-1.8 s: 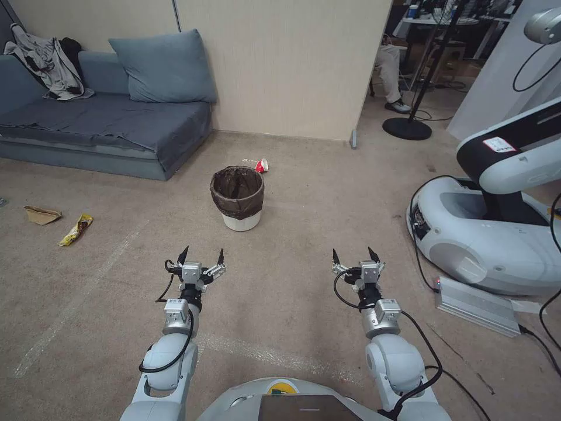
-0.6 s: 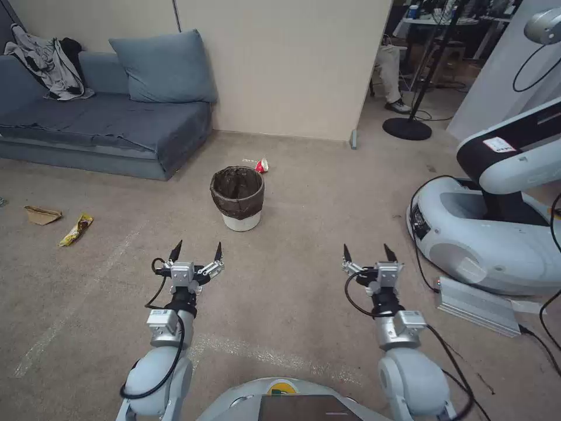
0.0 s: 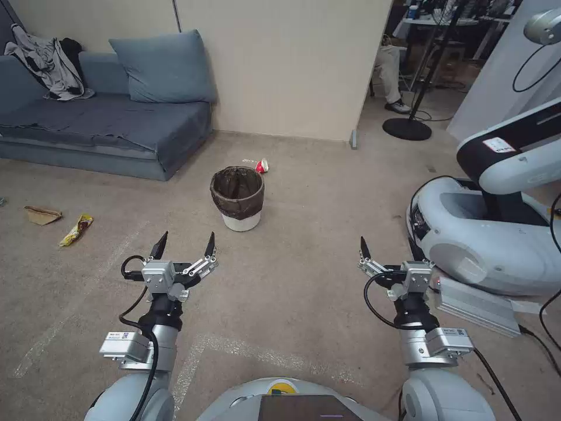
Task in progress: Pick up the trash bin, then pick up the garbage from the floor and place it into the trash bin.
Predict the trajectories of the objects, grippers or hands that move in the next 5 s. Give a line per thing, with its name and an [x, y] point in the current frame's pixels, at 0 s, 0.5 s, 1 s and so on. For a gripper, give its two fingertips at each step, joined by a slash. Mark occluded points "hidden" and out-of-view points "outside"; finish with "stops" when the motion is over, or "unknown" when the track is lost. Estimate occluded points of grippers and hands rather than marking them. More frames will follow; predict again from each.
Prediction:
white trash bin with black liner: [238, 198] [238, 198] [238, 198] [238, 200] [236, 208] [234, 219] [232, 232] [230, 246] [228, 264] [227, 277] [226, 284]
crushed red paper cup: [261, 167] [261, 167] [261, 167] [261, 168] [261, 174] [261, 180] [260, 188] [260, 196] [260, 206] [260, 213] [260, 217]
robot's left gripper: [169, 234]/[214, 233] [170, 234]/[215, 233] [169, 233]/[214, 232] [168, 232]/[213, 232] [168, 233]/[213, 232] [168, 233]/[213, 232] [168, 233]/[213, 233] [167, 233]/[213, 232] [167, 232]/[212, 231] [167, 232]/[212, 232] [181, 252]/[221, 251]

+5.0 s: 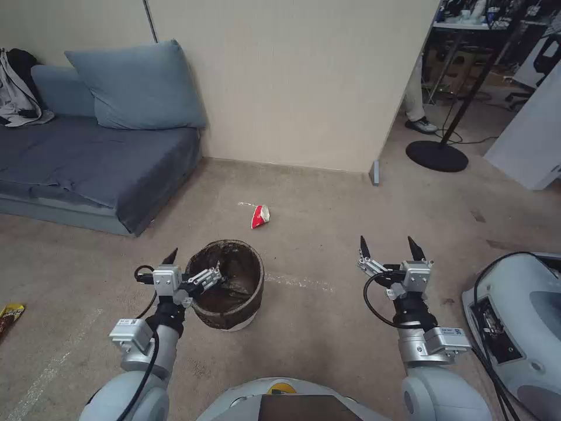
white trash bin with black liner: [226, 284] [226, 284] [226, 284] [226, 284] [226, 284] [226, 284] [225, 284] [225, 285] [225, 282] [219, 258] [213, 246]
robot's left gripper: [181, 252]/[221, 251] [184, 250]/[221, 249] [178, 252]/[213, 250] [175, 263]/[208, 259] [173, 271]/[206, 266] [173, 278]/[206, 273] [179, 282]/[204, 278] [189, 283]/[197, 282] [194, 282]/[196, 282] [181, 249]/[182, 249] [171, 241]/[172, 241]

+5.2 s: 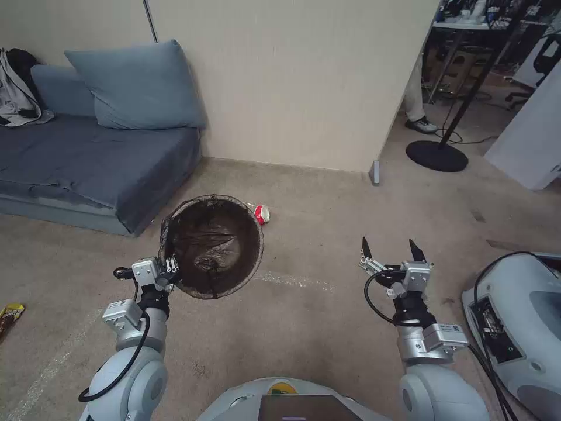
crushed red paper cup: [260, 217] [264, 216] [280, 216] [299, 217] [305, 218] [306, 220] [306, 225] [307, 233] [308, 244] [310, 254] [311, 264]

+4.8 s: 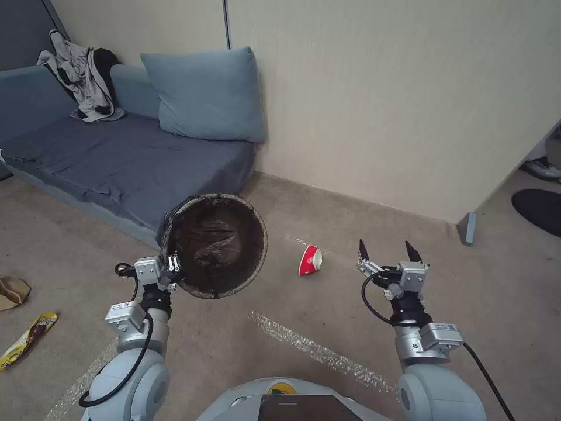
white trash bin with black liner: [215, 246] [215, 245] [215, 244] [214, 245] [213, 249] [212, 253] [212, 256] stops
crushed red paper cup: [310, 261] [312, 270] [313, 280] [313, 280] [313, 280] [313, 280] [313, 280] [313, 280] [313, 279] [315, 276] [317, 272]
robot's left gripper: [174, 239]/[175, 239] [173, 239]/[174, 239] [173, 237]/[174, 237] [172, 238]/[173, 238] [170, 243]/[171, 242] [169, 247]/[170, 246] stops
robot's right gripper: [405, 244]/[362, 242] [405, 243]/[361, 241] [402, 244]/[360, 242] [378, 247]/[344, 247] [347, 260]/[318, 262] [338, 280]/[311, 280] [332, 274]/[307, 273] [328, 276]/[304, 274] [325, 276]/[304, 274] [319, 277]/[311, 276] [317, 275]/[317, 275]

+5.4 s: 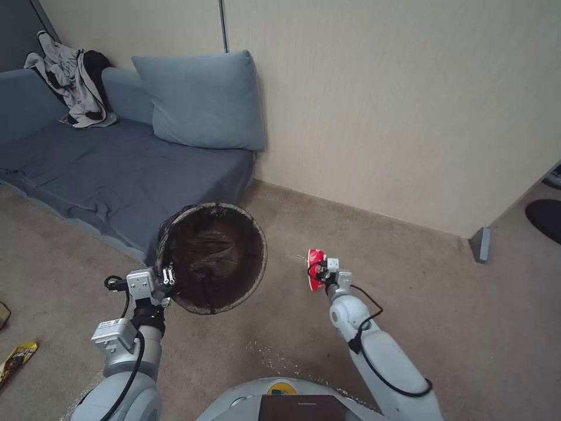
white trash bin with black liner: [212, 258] [214, 260] [216, 261] [216, 263] [216, 265] [217, 265] [217, 265] [217, 264] [218, 262] [221, 261] [224, 262]
crushed red paper cup: [318, 269] [321, 244] [296, 223] [249, 240] [229, 254] [226, 262] [227, 266] [230, 263] [232, 261] [234, 260] [237, 261]
robot's left gripper: [169, 251]/[171, 250] [171, 252]/[173, 252] [173, 253]/[174, 253] [175, 254]/[176, 254] [175, 255]/[177, 255] [176, 256]/[177, 255] [176, 255]/[177, 255] [175, 254]/[176, 254] [175, 251]/[176, 251] [179, 251]/[181, 251] [184, 251]/[185, 251]
robot's right gripper: [321, 261]/[321, 261] [325, 235]/[325, 235] [303, 212]/[303, 212] [254, 229]/[254, 230] [233, 248]/[233, 248] [227, 246]/[223, 250] [231, 238]/[211, 258] [256, 206]/[223, 234] [327, 190]/[293, 207] [379, 223]/[339, 232] [396, 237]/[352, 241]

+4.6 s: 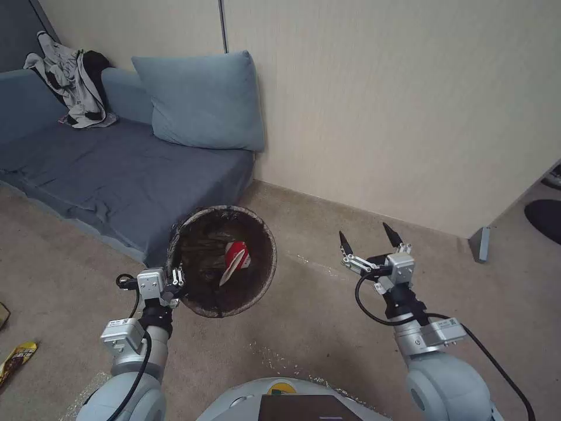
robot's right gripper: [384, 227]/[343, 235] [397, 237]/[353, 241] stops

